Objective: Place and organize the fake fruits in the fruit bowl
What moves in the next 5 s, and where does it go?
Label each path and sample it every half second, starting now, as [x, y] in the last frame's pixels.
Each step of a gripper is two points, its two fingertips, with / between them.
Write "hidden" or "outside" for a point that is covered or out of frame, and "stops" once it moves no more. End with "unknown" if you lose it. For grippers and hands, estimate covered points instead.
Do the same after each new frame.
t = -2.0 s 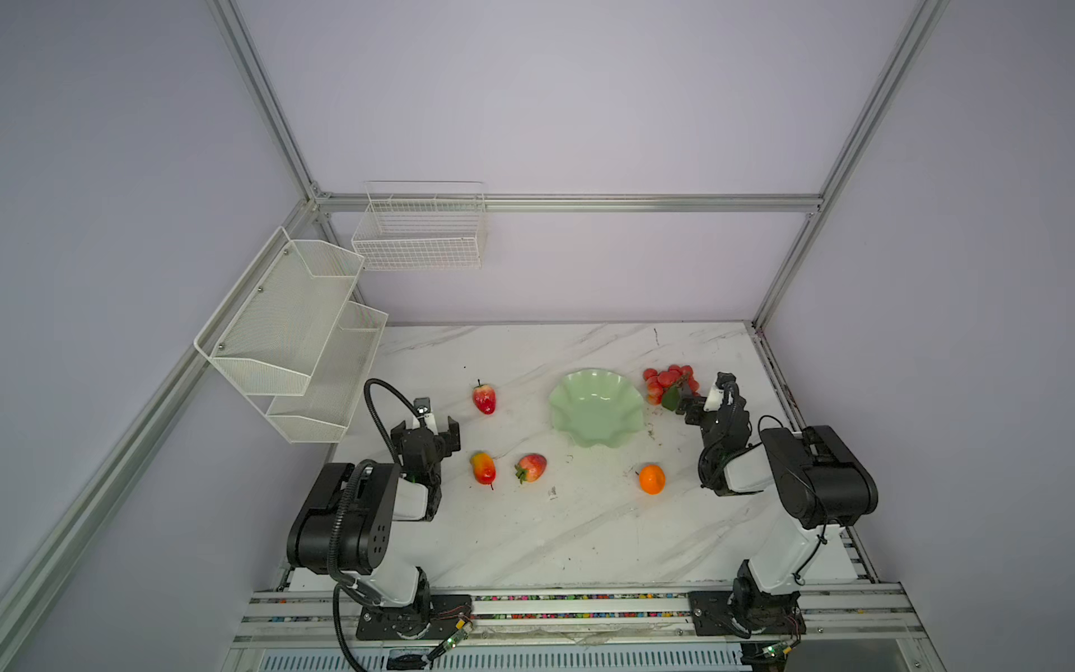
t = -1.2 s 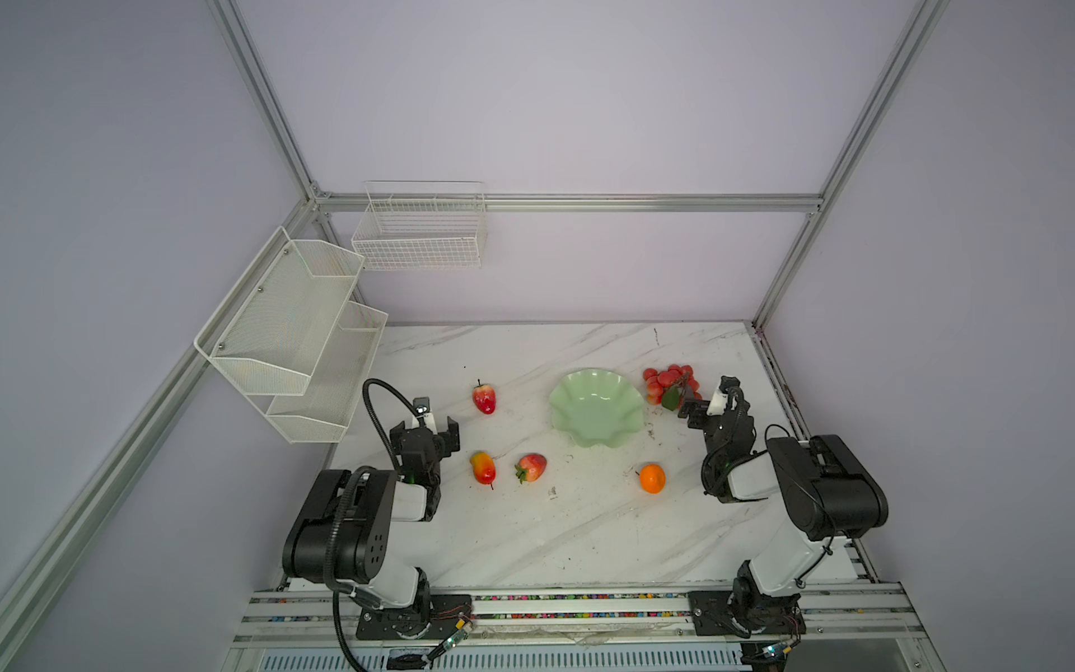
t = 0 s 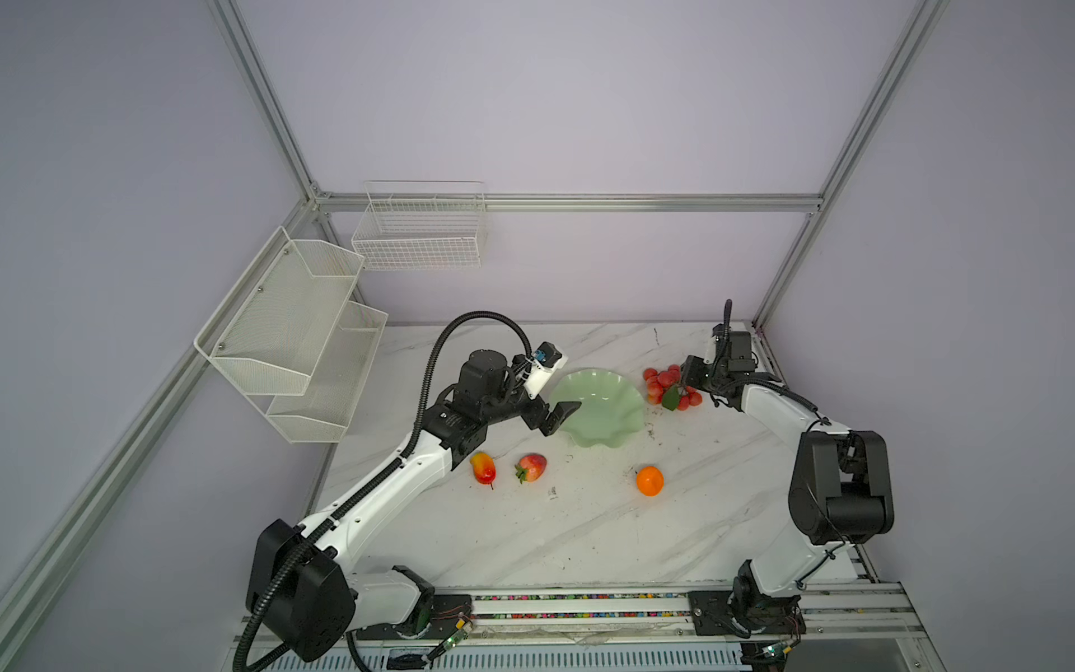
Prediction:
red grape bunch with green leaf: [672, 386] [672, 386] [674, 383] [660, 382] [596, 390] [596, 409] stops
robot's left gripper: [551, 369]/[579, 404] [547, 367]/[577, 401] [546, 366]/[576, 400] [543, 366]/[573, 401] [523, 357]/[556, 390] [530, 365]/[560, 400] [532, 389]/[557, 423] [467, 377]/[504, 386] [465, 390]/[497, 389] [471, 398]/[498, 394] [491, 372]/[511, 370]
robot's right gripper: [679, 368]/[699, 374] [678, 372]/[690, 376] [681, 371]/[685, 372] [682, 353]/[686, 354] [608, 364]/[611, 364] [604, 386]/[607, 386] [596, 389]/[609, 388] [577, 377]/[609, 366] [536, 443]/[564, 422] [540, 438]/[568, 417] [555, 438]/[585, 421]

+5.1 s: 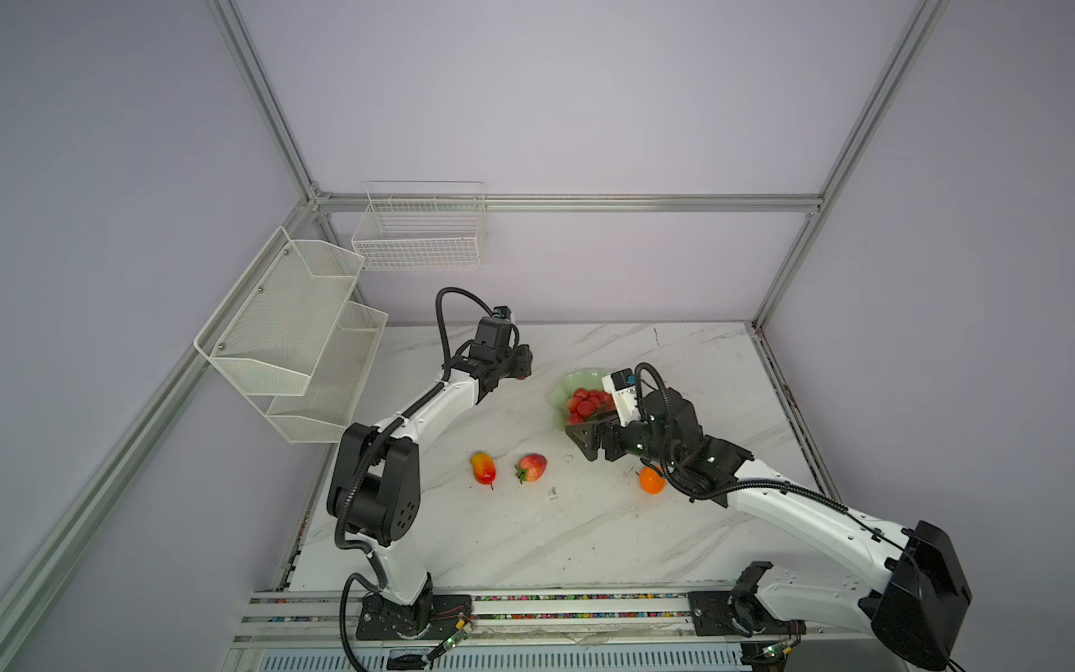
red-yellow peach with green leaf: [531, 467] [531, 467] [531, 467] [531, 467] [531, 467] [531, 467] [531, 467] hidden [551, 408] [559, 396] [568, 384]
robot's left gripper: [510, 358]/[530, 357] [574, 375]/[591, 380] [582, 369]/[598, 374] [581, 371]/[605, 380] [546, 364]/[573, 391] [520, 440]/[544, 471] [525, 447]/[543, 471] [526, 461]/[537, 476] [538, 423]/[548, 440] [561, 375]/[569, 392] [566, 374]/[574, 390]
robot's right gripper: [567, 428]/[599, 416] [608, 404]/[639, 405] [610, 409]/[641, 411] [609, 410]/[640, 412] [604, 423]/[634, 416] [598, 441]/[625, 432] [599, 449]/[626, 440] [599, 449]/[626, 440] [595, 437]/[622, 427] stops

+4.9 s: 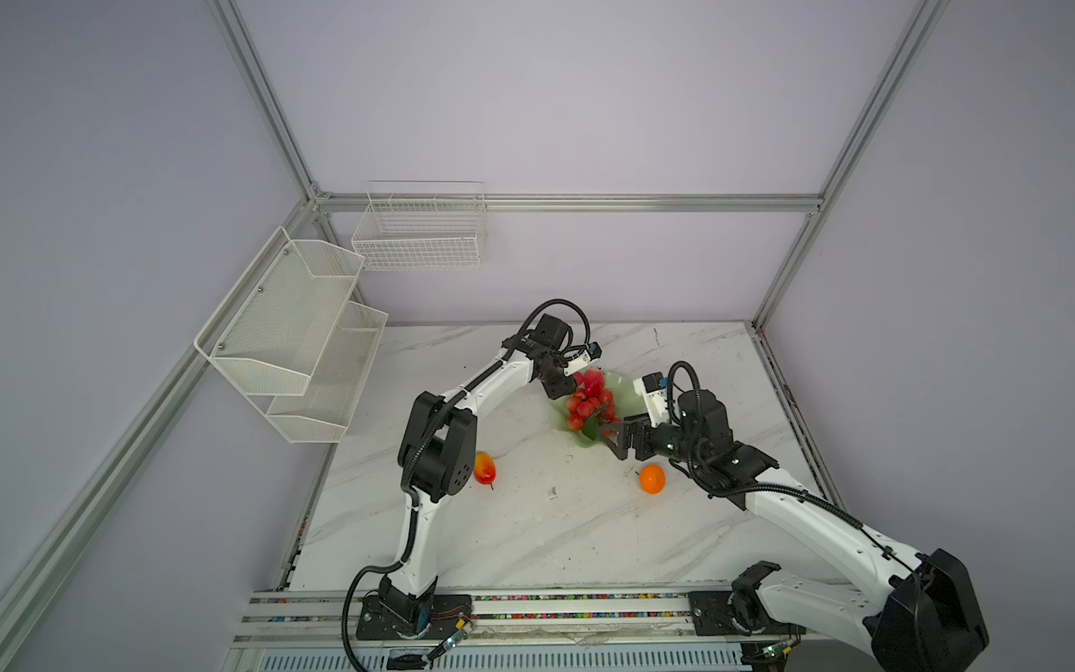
yellow-red pear: [484, 469] [484, 469] [484, 469] [484, 469] [484, 469] [484, 469] [504, 455] [581, 395] hidden hidden [625, 400]
robot's left gripper: [565, 374]/[573, 390] [569, 375]/[578, 395] [570, 366]/[581, 389] [481, 423]/[516, 430] [460, 470]/[493, 460] [471, 468]/[495, 460] [484, 459]/[502, 454] [576, 394]/[592, 401] [631, 376]/[648, 382] [624, 381]/[640, 388] [619, 386]/[641, 396]
robot's right gripper: [597, 430]/[625, 421] [597, 430]/[625, 421] [599, 428]/[626, 419] [582, 448]/[609, 432] [550, 471]/[575, 448] [551, 467]/[577, 445] [603, 422]/[630, 414] [642, 418]/[665, 425] [665, 408]/[685, 418] stops

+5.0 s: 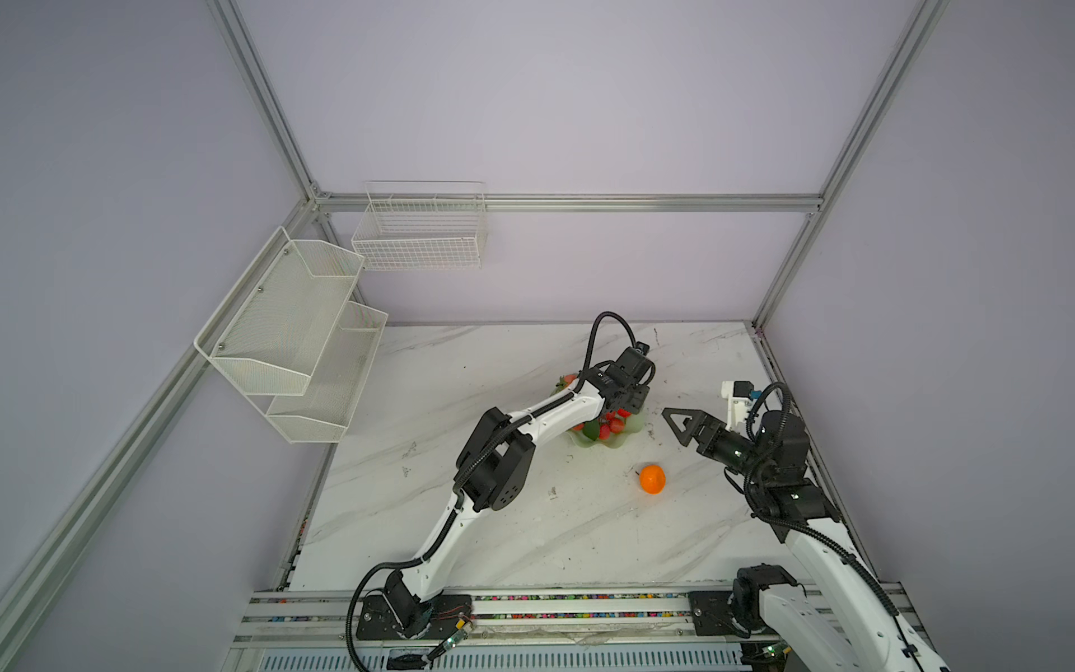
orange: [652, 479] [652, 479] [652, 479] [652, 477] [647, 463] [625, 427] [617, 423] [614, 429] stops
robot's left gripper: [620, 385]/[641, 396] [620, 363]/[656, 384] [584, 406]/[616, 442] [567, 434]/[596, 471] [561, 428]/[593, 463] [547, 418]/[583, 450] [540, 415]/[577, 447] [540, 415]/[577, 447] [524, 407]/[565, 435] [406, 427]/[455, 421] [398, 432]/[441, 424]
robot's right gripper: [665, 411]/[685, 422] [668, 432]/[695, 449] [643, 470]/[674, 484] [642, 471]/[667, 481] [639, 452]/[659, 460] [615, 419]/[630, 424] [609, 418]/[625, 422] [606, 422]/[625, 425] [613, 405]/[638, 409] [699, 385]/[737, 403] [694, 393]/[735, 403]

